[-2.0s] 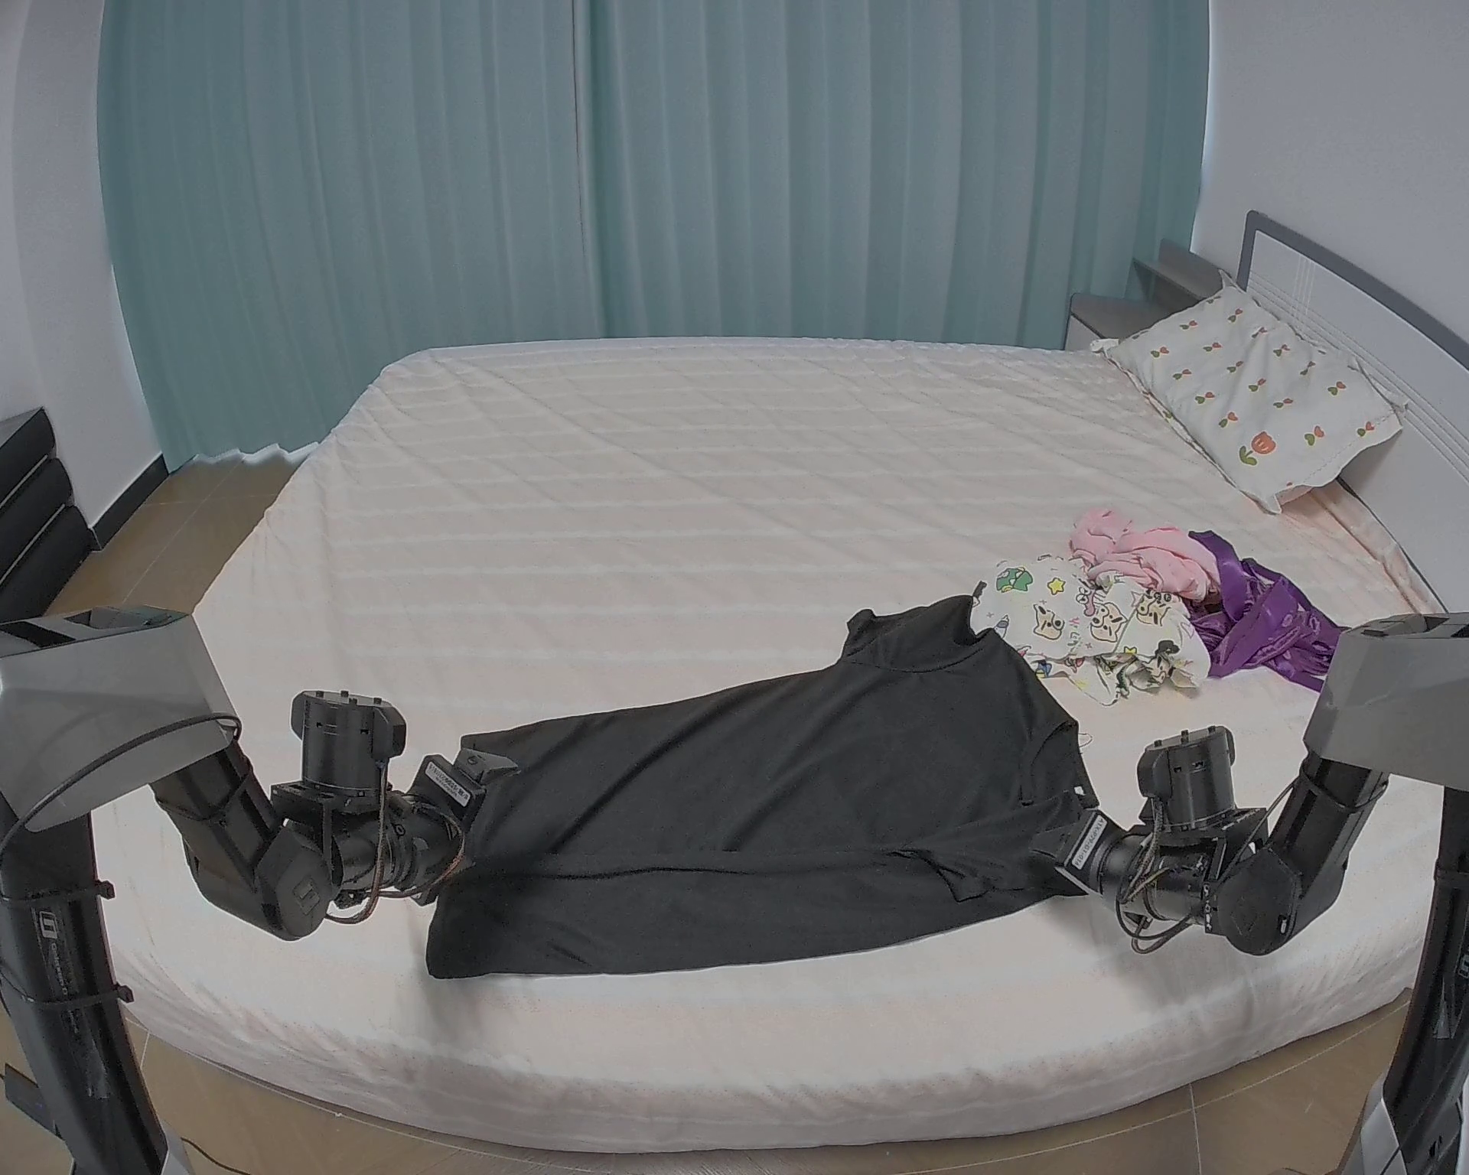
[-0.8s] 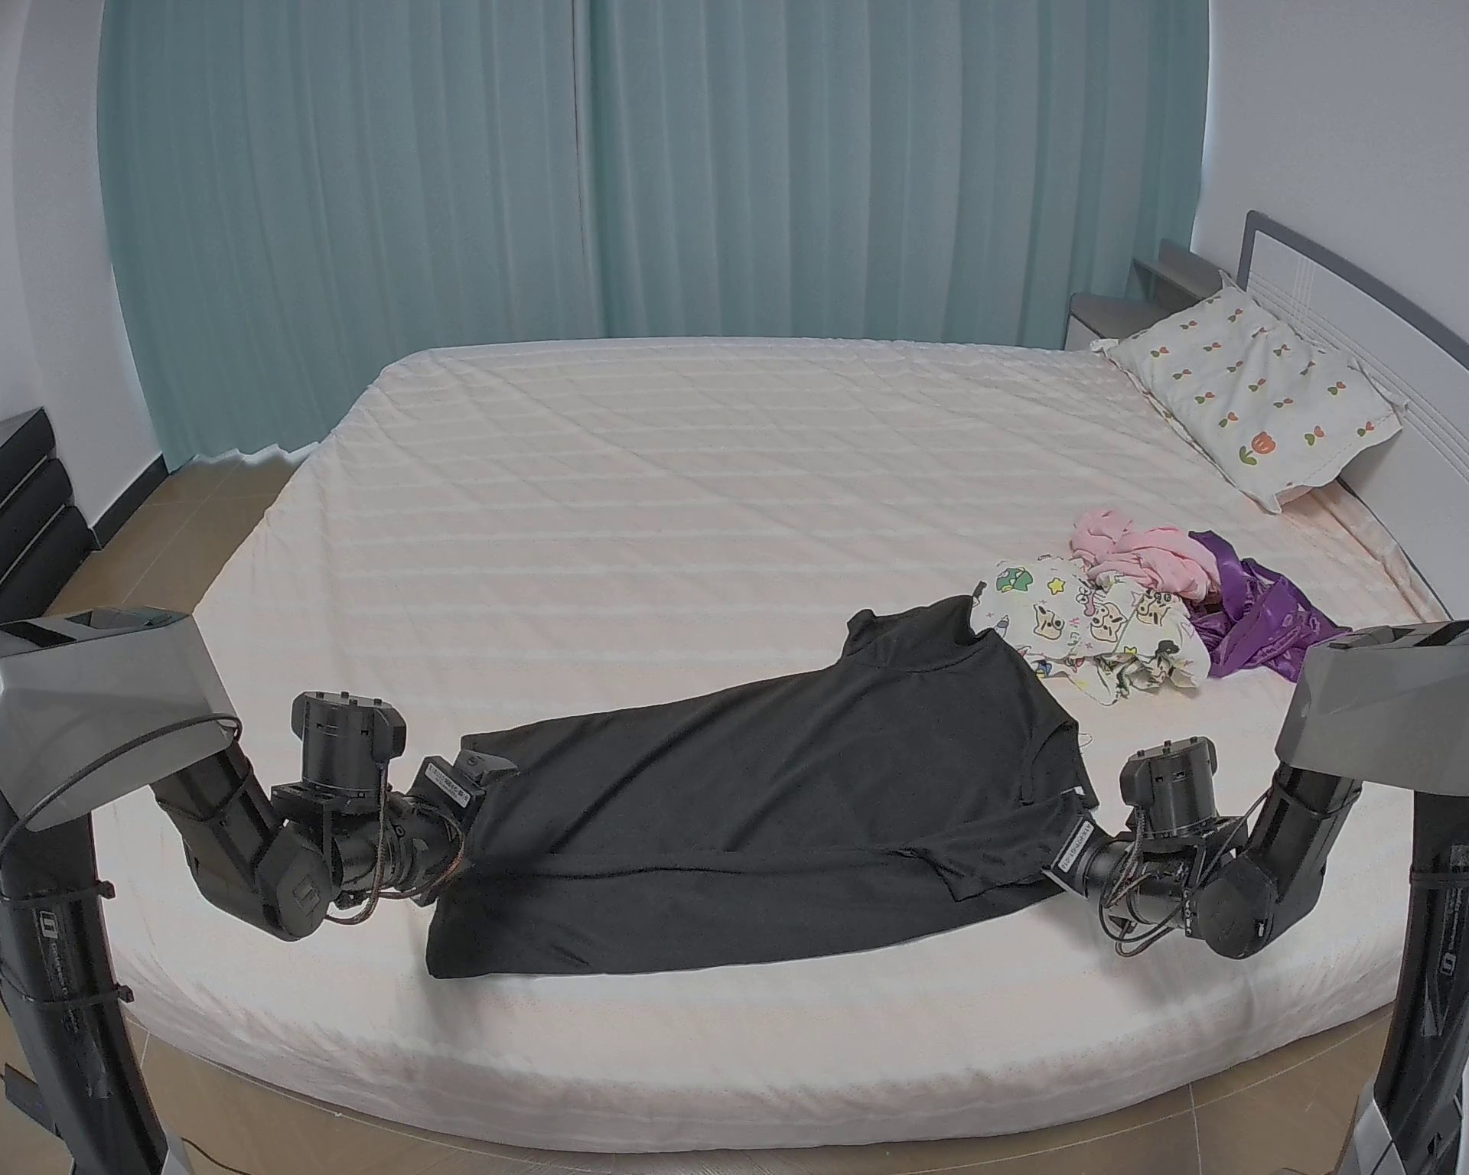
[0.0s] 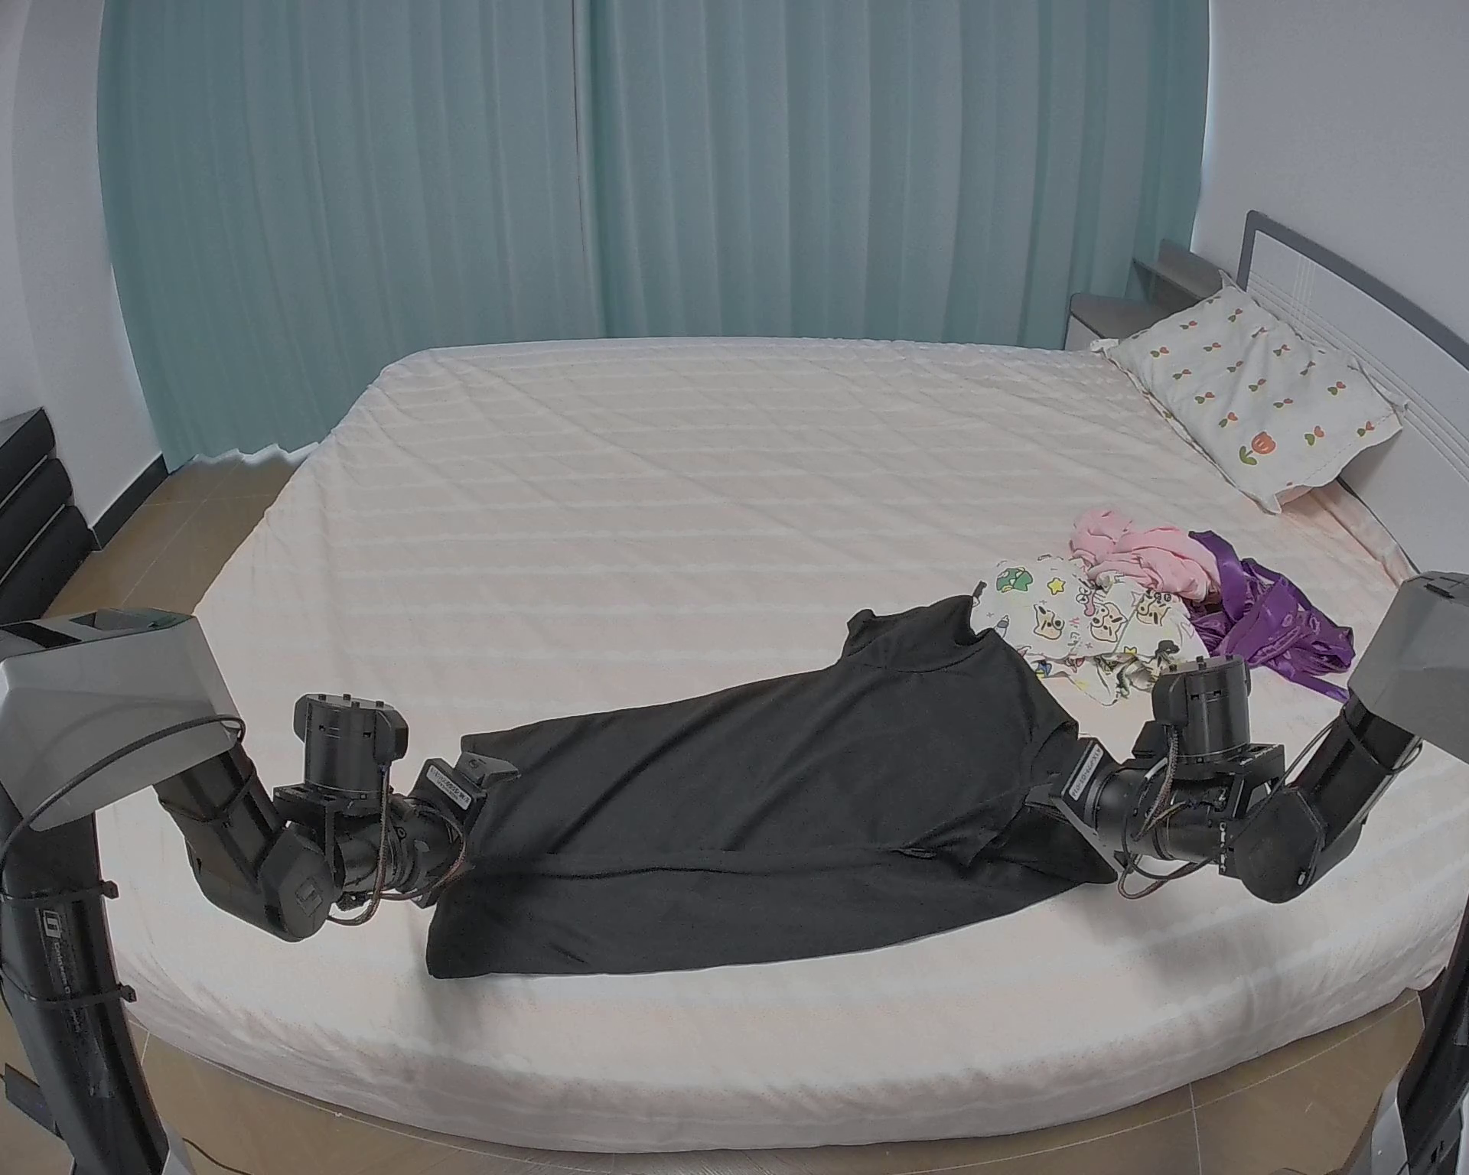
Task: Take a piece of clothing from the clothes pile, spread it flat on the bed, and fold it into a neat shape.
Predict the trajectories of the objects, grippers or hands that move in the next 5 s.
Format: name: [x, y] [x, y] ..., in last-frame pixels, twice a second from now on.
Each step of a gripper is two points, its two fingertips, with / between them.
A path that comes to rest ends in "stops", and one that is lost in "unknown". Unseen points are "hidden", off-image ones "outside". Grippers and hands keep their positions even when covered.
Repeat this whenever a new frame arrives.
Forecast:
black T-shirt: [794, 822] [795, 822] [796, 824] [796, 824] [796, 824] [794, 822] [794, 822] [794, 822] [795, 848] [791, 870] [779, 878]
robot's right gripper: [1033, 794]/[1037, 798] [1053, 820]/[1057, 825] [1030, 828]/[1099, 879] [1018, 777]/[1082, 829] [1007, 790]/[1072, 835] [1048, 794]/[1052, 797] [1047, 782]/[1050, 786] [1044, 734]/[1092, 794] stops

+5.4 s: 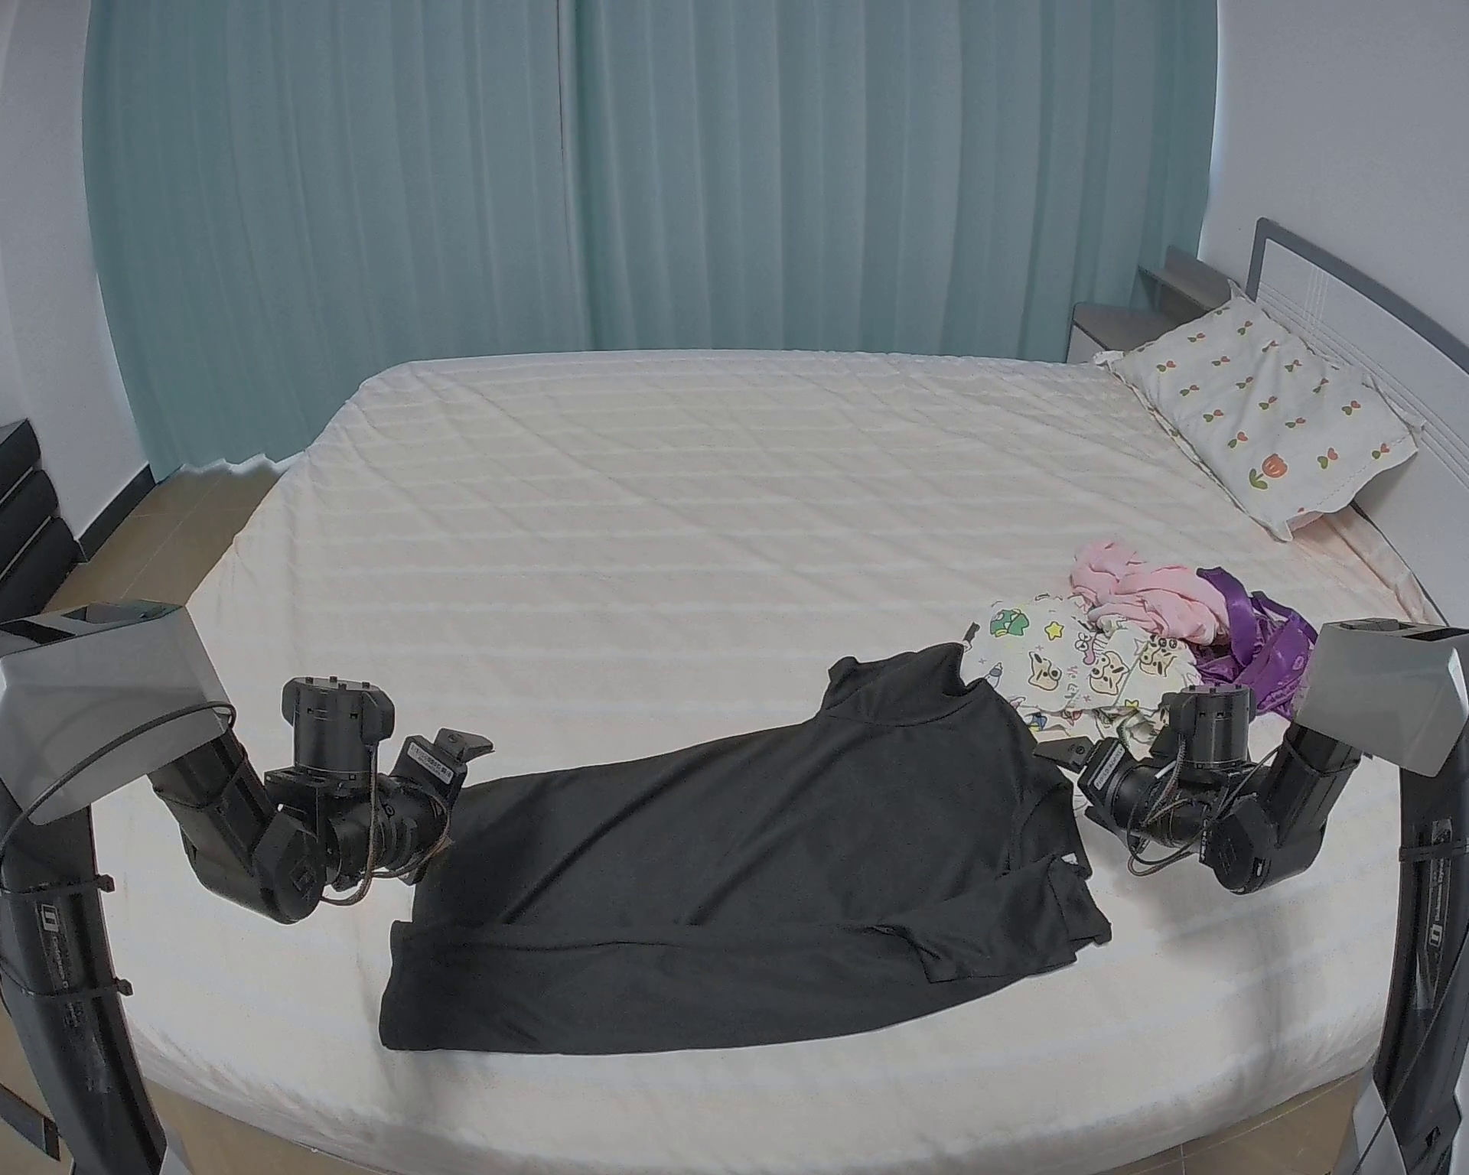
robot's left gripper: [446, 838]/[486, 748] [408, 811]/[459, 734] [402, 824]/[465, 766] [415, 829]/[468, 782] [416, 793]/[419, 789] [403, 768]/[405, 764] [400, 774]/[403, 770] [399, 776]/[402, 772] [393, 763]/[395, 759] [383, 746]/[386, 742] [377, 762]/[380, 757]
robot's right gripper: [1041, 749]/[1089, 808] [1039, 751]/[1088, 810] [1029, 755]/[1079, 813] [1026, 755]/[1076, 812] [1006, 729]/[1061, 782] [936, 695]/[1010, 712] [904, 682]/[980, 684] [939, 689]/[943, 690] [965, 656]/[969, 657] [988, 626]/[992, 627] [1020, 647]/[1023, 648]

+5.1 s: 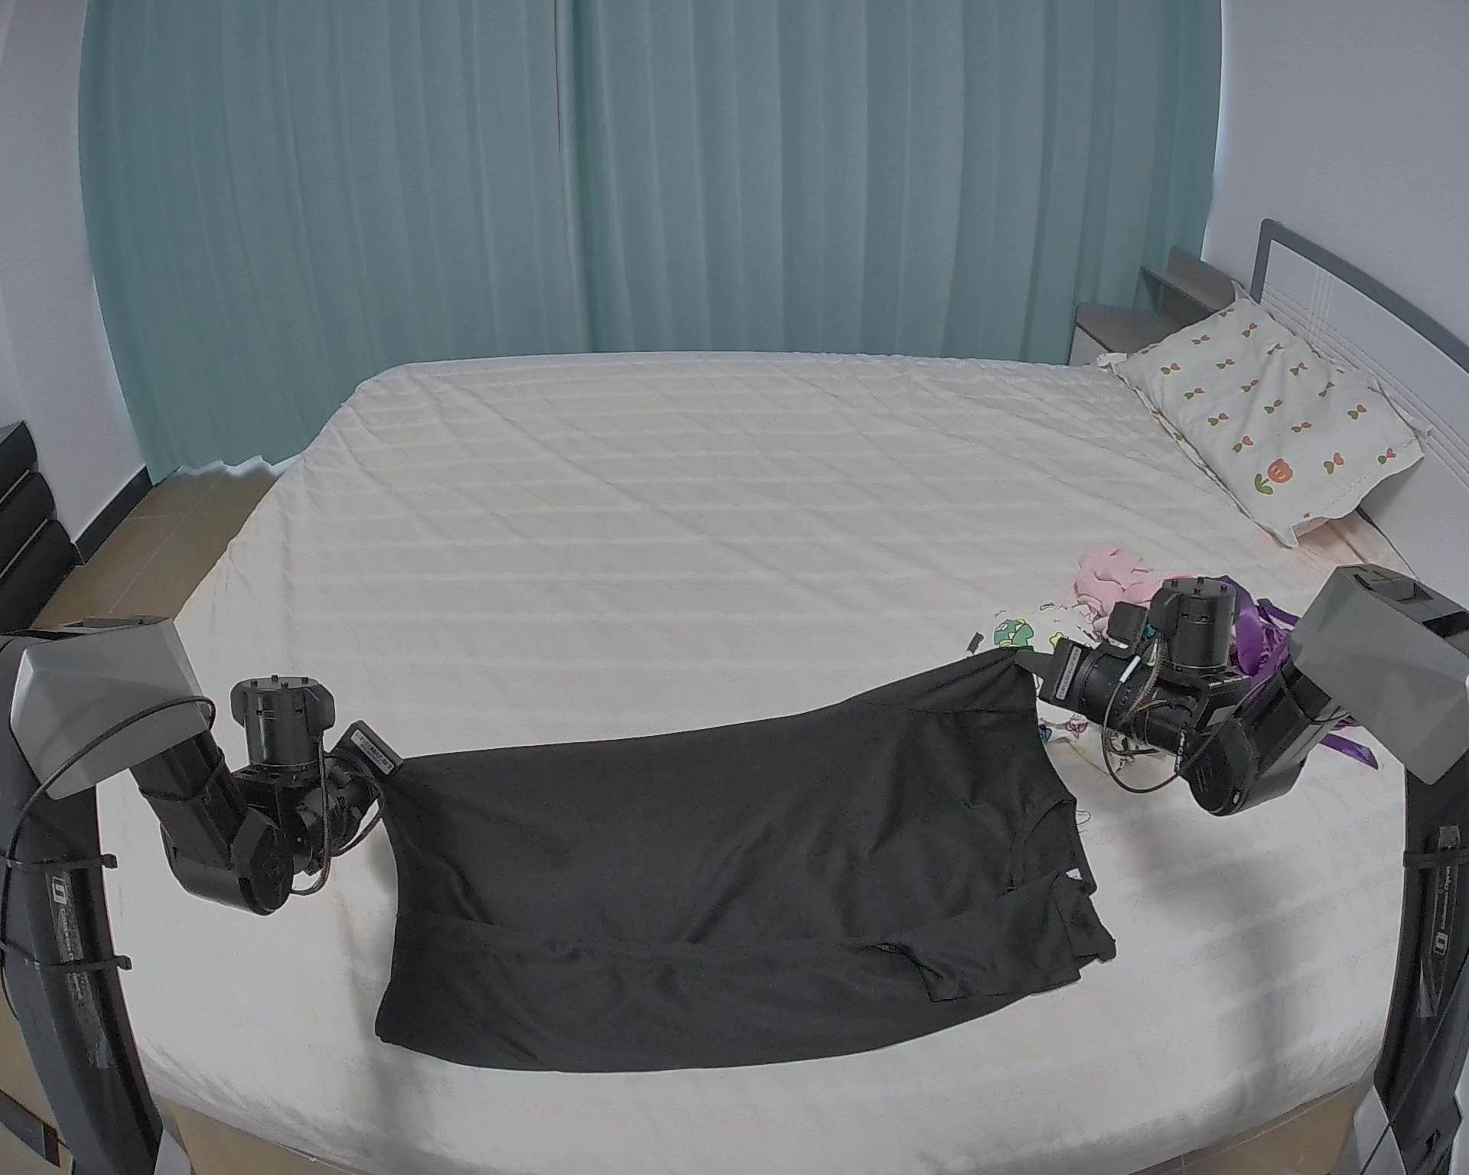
black T-shirt: [748, 884] [747, 905] [745, 926] [744, 939] stops
robot's left gripper: [375, 765]/[379, 761] [373, 824]/[376, 820] [401, 912]/[406, 909] [375, 963]/[442, 923] [360, 912]/[415, 839] [388, 899]/[429, 814] [389, 910]/[432, 826] stops
robot's right gripper: [1025, 655]/[1028, 656] [1054, 725]/[1057, 726] [1059, 809]/[1062, 810] [1030, 847]/[1084, 849] [1018, 780]/[1079, 796] [980, 824]/[1047, 840] [1011, 837]/[1015, 838] [1014, 780]/[1017, 780] [1011, 812]/[1014, 813] [1005, 839]/[1041, 843] [986, 793]/[1057, 801]

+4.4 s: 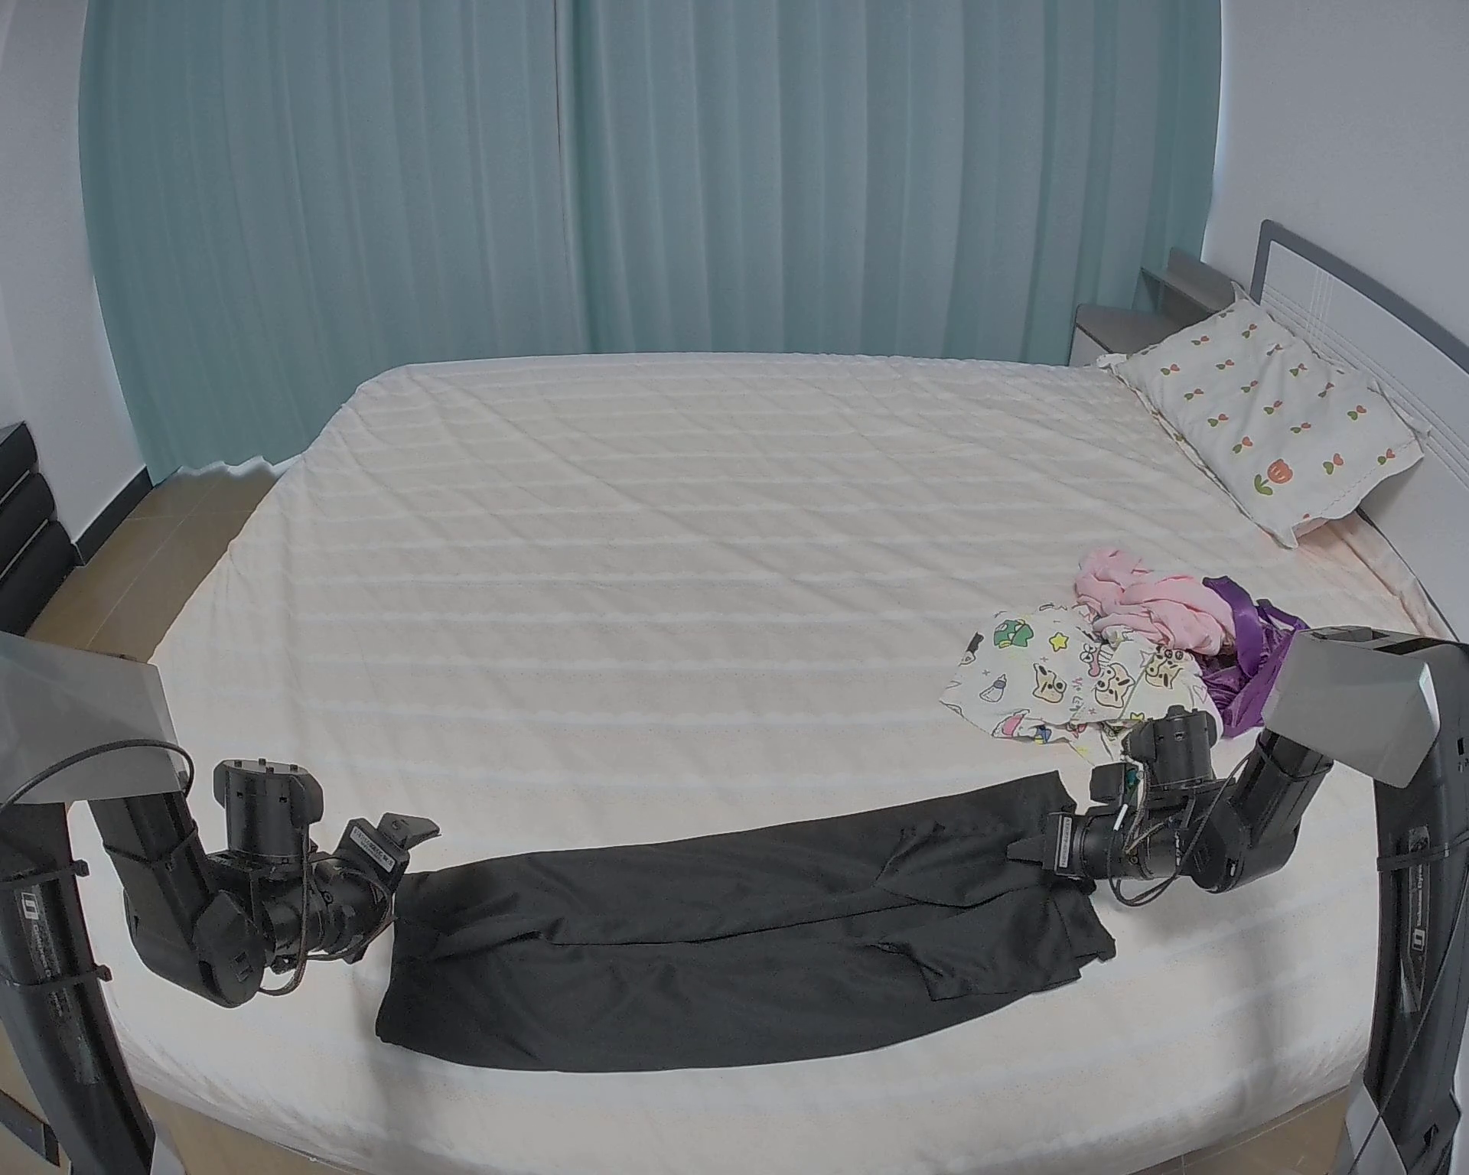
robot's right gripper: [1012, 847]/[1024, 848] [988, 790]/[1057, 798] [968, 763]/[1041, 768] [914, 810]/[993, 798] [918, 826]/[976, 811] [941, 817]/[945, 816] [903, 789]/[907, 788] [863, 793]/[921, 783] [922, 764]/[999, 769] [947, 791]/[1022, 797] [996, 800]/[1000, 801]

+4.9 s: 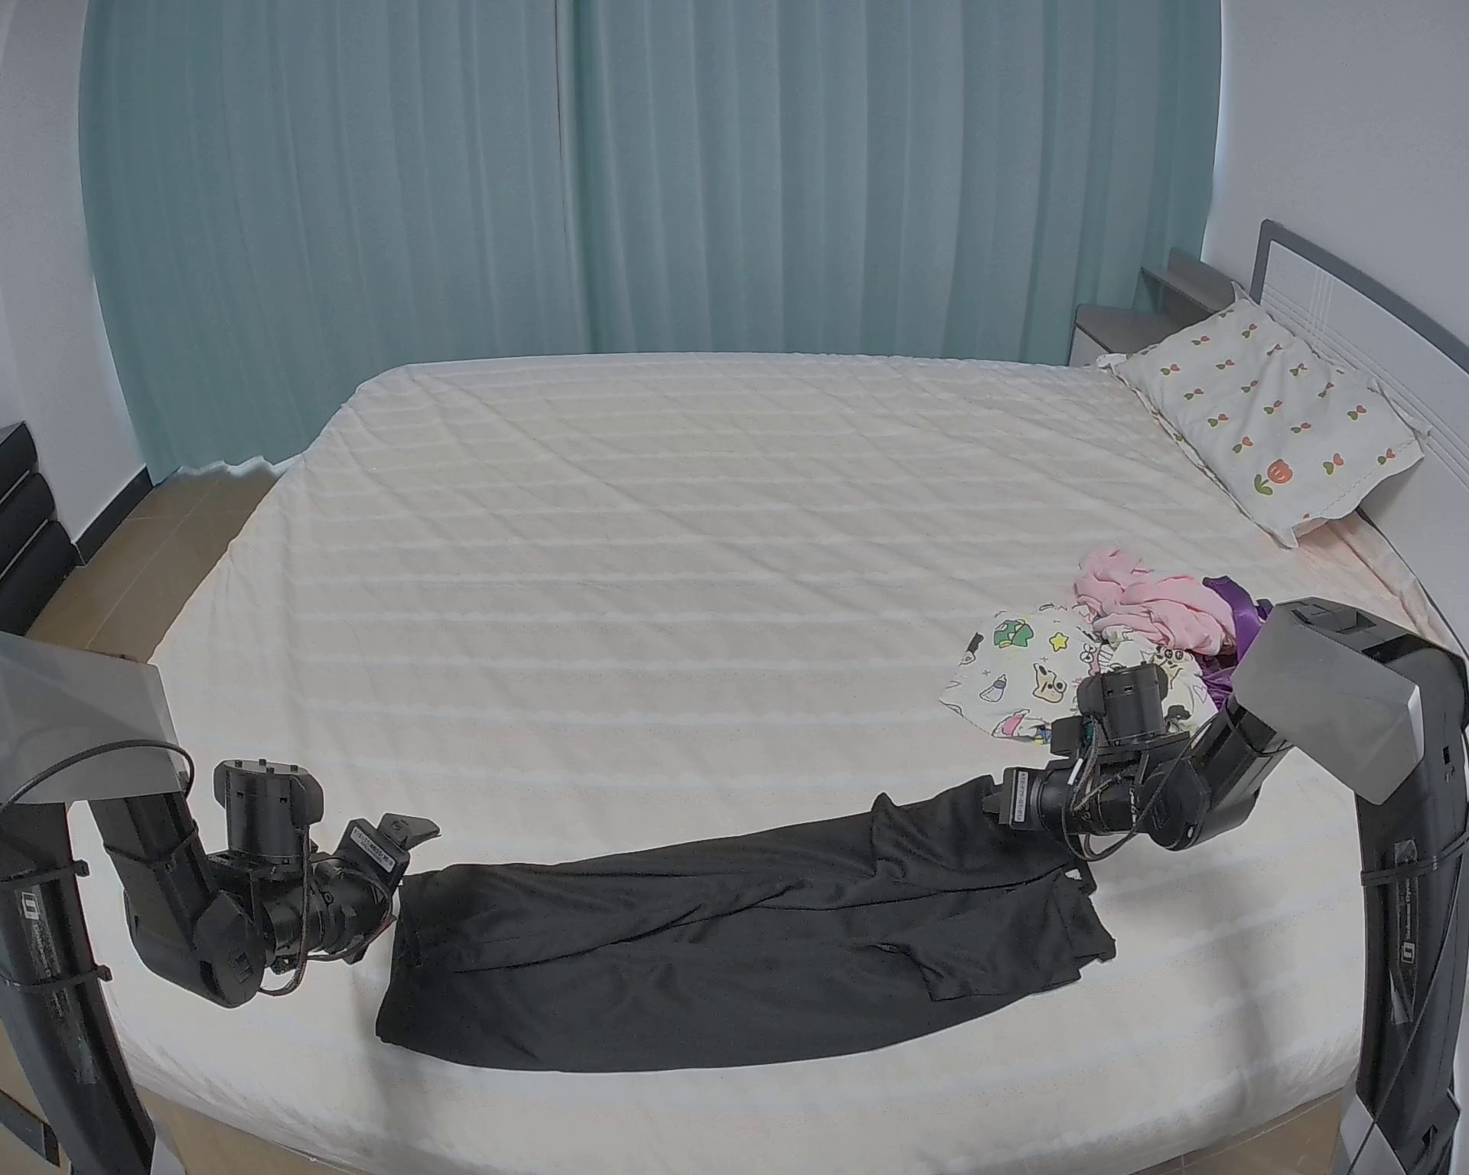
black T-shirt: [746, 936] [746, 936] [746, 936] [746, 936] [744, 902] stops
robot's left gripper: [391, 913]/[434, 830] [391, 913]/[434, 830] [395, 920]/[444, 841] [391, 958]/[451, 888] [414, 966]/[477, 896] [453, 921]/[511, 841] [459, 932]/[522, 858] [440, 908]/[475, 866] [443, 877]/[446, 873] [439, 849]/[442, 845] [430, 831]/[433, 826]
robot's right gripper: [989, 800]/[996, 800] [1009, 800]/[1015, 801] [987, 792]/[1056, 823] [983, 807]/[1043, 862] [978, 821]/[1040, 875] [972, 823]/[1035, 876] [969, 828]/[1033, 879] [946, 840]/[1014, 890] [937, 824]/[1001, 883] [932, 757]/[988, 827] [929, 787]/[993, 848]

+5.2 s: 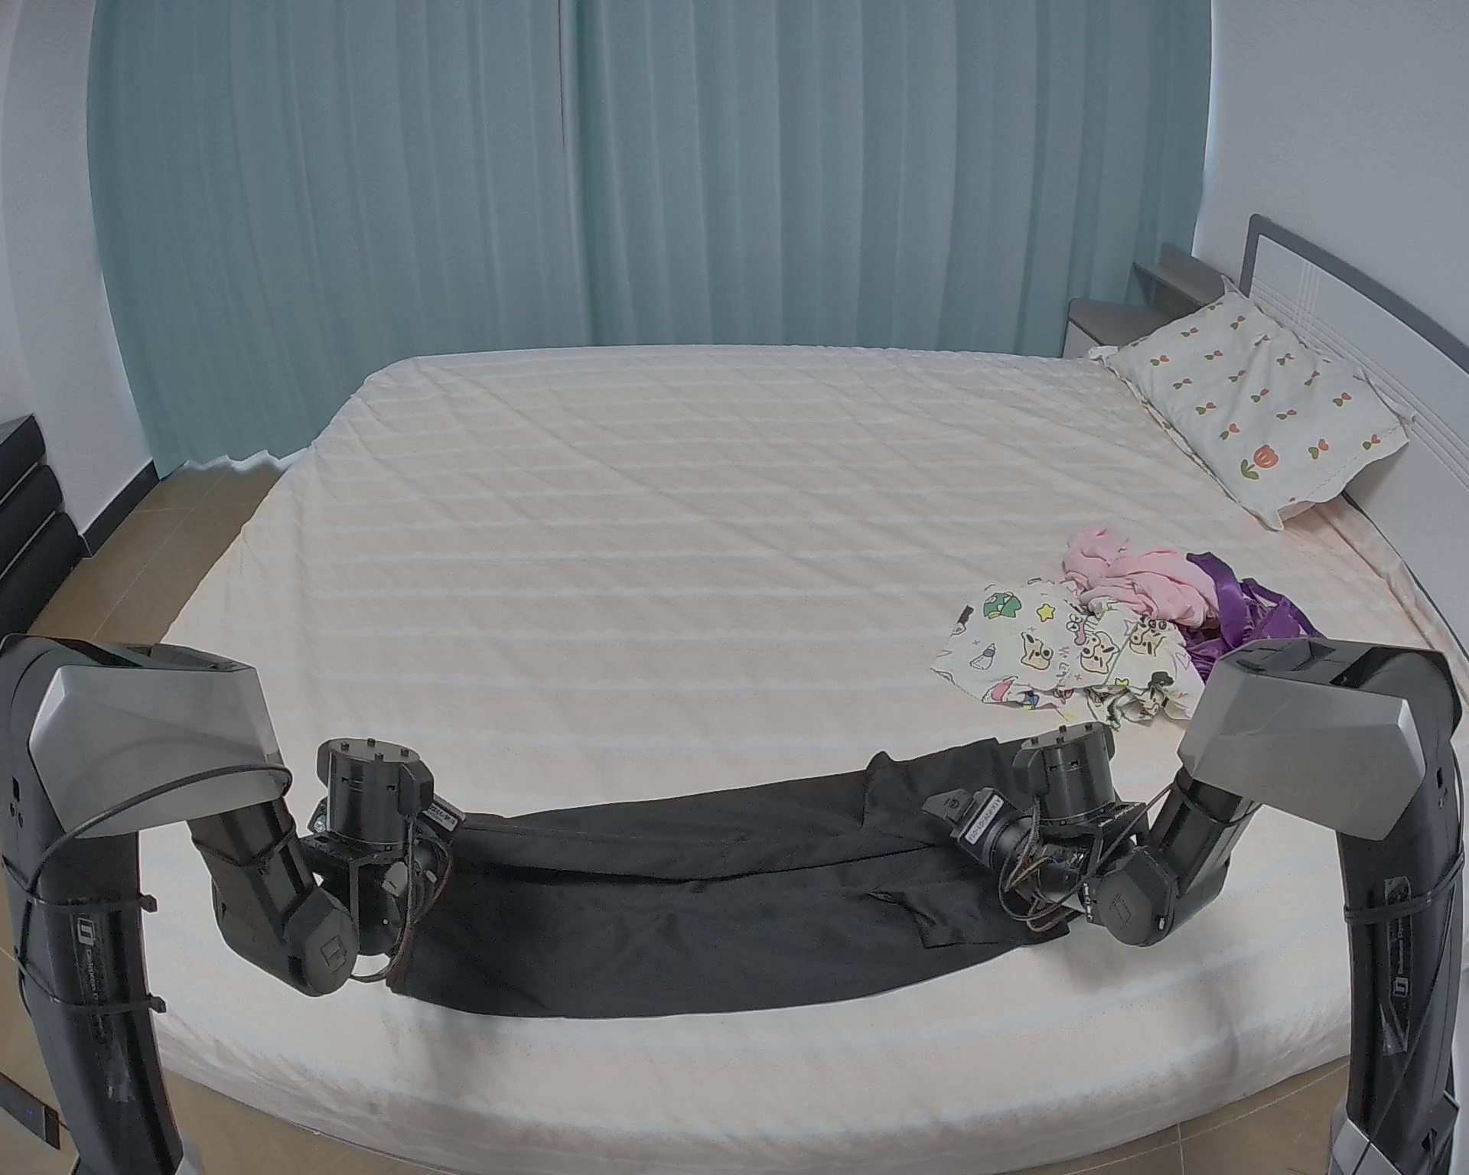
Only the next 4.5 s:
robot's left gripper: [427, 827]/[430, 822] [426, 822]/[429, 817] [421, 812]/[423, 807] [412, 754]/[415, 750] [405, 755]/[408, 750] [406, 815]/[410, 811] [415, 870]/[418, 866] [374, 931]/[444, 874] [370, 902]/[421, 822] [364, 901]/[412, 820]
robot's right gripper: [933, 803]/[1001, 861] [938, 788]/[987, 832] [972, 798]/[976, 801] [969, 739]/[972, 743] [969, 715]/[972, 718] [989, 794]/[993, 797] [994, 825]/[1000, 829] [981, 778]/[1048, 835] [1000, 758]/[1060, 818] [998, 779]/[1046, 816]

